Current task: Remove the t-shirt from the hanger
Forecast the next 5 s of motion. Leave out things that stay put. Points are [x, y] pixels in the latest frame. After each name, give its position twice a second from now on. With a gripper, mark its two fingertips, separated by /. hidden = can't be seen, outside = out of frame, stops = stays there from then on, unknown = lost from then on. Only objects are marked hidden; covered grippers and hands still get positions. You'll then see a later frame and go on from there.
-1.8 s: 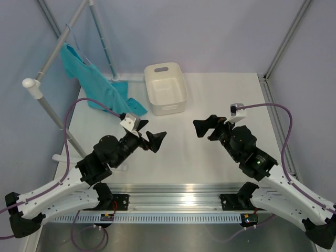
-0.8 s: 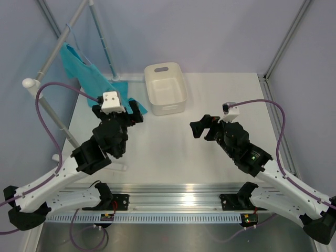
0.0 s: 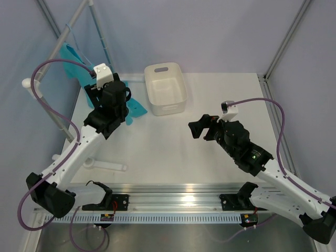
turquoise t-shirt: [101, 88] [100, 88] [102, 89] [103, 88] [104, 88] [103, 88] [102, 88] [107, 93] [122, 111] [143, 127] [155, 142]
light blue wire hanger: [81, 60] [80, 60] [81, 60] [82, 60] [83, 59] [81, 55] [75, 52] [85, 53] [118, 82] [148, 101] [162, 112]
robot's left gripper: [94, 92]/[111, 85] [90, 85]/[104, 79] [92, 77]/[103, 72] [94, 75]/[105, 71] [96, 73]/[98, 73] [93, 71]/[93, 71] [86, 67]/[86, 67] [90, 75]/[90, 75] [117, 101]/[117, 101] [136, 121]/[136, 121] [137, 136]/[137, 136]
robot's right gripper: [190, 123]/[206, 122] [187, 126]/[203, 124] [186, 127]/[202, 125] [186, 126]/[202, 124] [186, 126]/[202, 124] [186, 127]/[202, 125] [185, 127]/[202, 124] [185, 127]/[201, 124] [180, 130]/[194, 125] [187, 135]/[195, 115] [191, 142]/[196, 117]

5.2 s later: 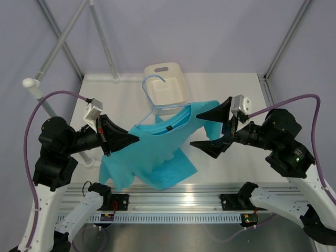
turquoise t-shirt: [158, 147] [167, 155] [176, 159] [181, 159] [191, 160] [204, 163] [207, 164] [204, 157] [202, 156] [203, 152] [191, 155]
light blue wire hanger: [164, 114] [175, 125] [186, 137] [189, 141] [195, 144] [213, 148] [219, 149] [223, 145] [231, 146] [230, 138] [247, 96]
robot's left gripper: [139, 137]/[139, 137] [159, 141]/[160, 141] [160, 149]/[160, 150] [164, 153]/[164, 153] [159, 142]/[158, 164] [151, 137]/[156, 158] [158, 149]/[158, 150] [149, 126]/[150, 127] [148, 123]/[148, 123] [150, 121]/[150, 121] [142, 122]/[142, 122]
robot's right gripper: [190, 141]/[196, 116] [181, 138]/[187, 114] [180, 140]/[184, 121] [178, 134]/[178, 134] [188, 132]/[188, 132] [204, 135]/[204, 135] [209, 134]/[209, 134] [229, 131]/[229, 131] [233, 129]/[233, 129] [233, 120]/[233, 120] [258, 113]/[258, 113]

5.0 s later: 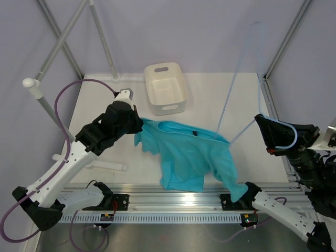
turquoise t-shirt: [192, 154] [186, 167] [185, 167] [185, 167] [185, 167] [185, 167] [185, 167] [185, 167] [185, 167] [182, 165] [195, 149]
light blue wire hanger: [248, 96] [212, 95] [197, 119] [185, 158] [181, 165] [177, 164] [167, 156] [161, 150] [137, 131] [131, 121] [126, 118]
robot's left gripper: [142, 122]/[142, 122] [144, 120]/[161, 123] [142, 116]/[154, 132] [151, 121]/[156, 144] [179, 145]/[177, 162] [183, 156]/[182, 160] [182, 155]/[182, 156] [166, 142]/[166, 142] [137, 119]/[137, 119] [129, 107]/[129, 107] [124, 104]/[124, 104]
robot's right gripper: [258, 113]/[258, 113] [219, 102]/[219, 102] [204, 121]/[204, 121] [190, 151]/[190, 151] [185, 155]/[185, 155] [184, 156]/[184, 156] [184, 154]/[185, 149] [193, 139]/[203, 127] [192, 140]/[209, 139] [175, 157]/[188, 154] [198, 135]/[198, 135]

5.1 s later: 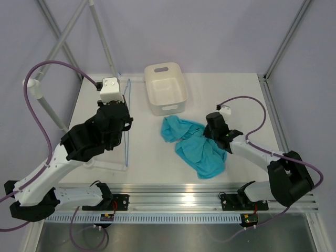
turquoise t-shirt: [197, 145] [211, 138] stops
light blue wire hanger: [125, 118] [128, 110] [118, 94] [107, 82] [93, 76] [88, 74] [86, 69] [90, 70] [84, 69] [76, 71] [75, 72]
robot's left gripper: [124, 103]/[124, 103] [123, 97]/[123, 97] [113, 82]/[113, 82] [100, 72]/[100, 72] [85, 68]/[86, 68] [80, 66]/[80, 66] [78, 60]/[78, 60] [81, 62]/[81, 62] [77, 61]/[77, 61] [71, 67]/[80, 59] [75, 84]/[93, 70]
robot's right gripper: [207, 130]/[207, 130] [212, 124]/[228, 131] [230, 113]/[248, 122] [236, 114]/[255, 123] [237, 115]/[255, 123] [241, 116]/[258, 124] [240, 118]/[257, 125] [242, 121]/[259, 128] [242, 122]/[259, 128] [241, 122]/[259, 129] [224, 123]/[242, 129]

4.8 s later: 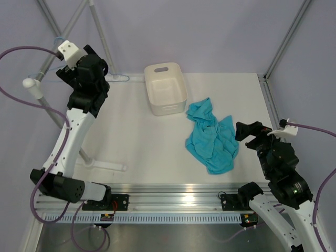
light blue wire hanger: [75, 71] [75, 73] [85, 76] [83, 77] [82, 79] [85, 78] [87, 77] [85, 74] [84, 71] [83, 71] [79, 65]
white clothes rack: [75, 87] [76, 87] [84, 88] [86, 89] [85, 90] [85, 90] [86, 89] [85, 89] [84, 88] [83, 86] [80, 84]
robot's left gripper: [71, 75]/[89, 59] [90, 102]/[108, 90] [134, 112]/[153, 111] [138, 114]/[157, 114] [104, 117]/[124, 111] [98, 105]/[120, 99] [105, 107]/[126, 106] [116, 122]/[129, 124] [116, 134]/[116, 134] [101, 138]/[101, 138] [89, 135]/[89, 135]
robot's right gripper: [238, 122]/[255, 128] [215, 130]/[232, 135] [208, 133]/[225, 138] [205, 132]/[216, 135] [203, 127]/[216, 131] [201, 127]/[215, 130] stops

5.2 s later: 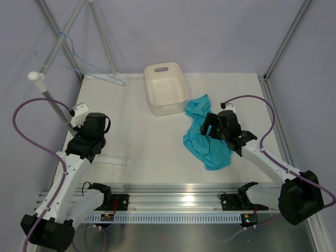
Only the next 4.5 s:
turquoise t-shirt: [208, 134] [208, 134] [208, 134] [206, 132] [211, 134] [196, 139] [203, 141] [203, 140] [188, 112] [169, 70]
light blue wire hanger: [77, 61] [82, 67] [80, 68] [84, 68] [79, 71] [83, 66] [84, 65] [80, 68] stops
robot's left gripper: [89, 133]/[89, 132] [90, 132]/[110, 125] [103, 138]/[122, 138] [114, 142]/[130, 146] [138, 133]/[151, 141] [173, 131]/[184, 145] [196, 131]/[204, 150] [203, 137]/[205, 141] [189, 111]/[194, 113] [173, 61]/[178, 62]
robot's right gripper: [201, 129]/[215, 132] [200, 129]/[216, 132] [201, 136]/[218, 140] [209, 134]/[209, 134] [213, 124]/[213, 124] [201, 131]/[201, 131] [196, 134]/[196, 134] [197, 133]/[199, 129] [215, 124]/[225, 122] [213, 142]/[222, 140]

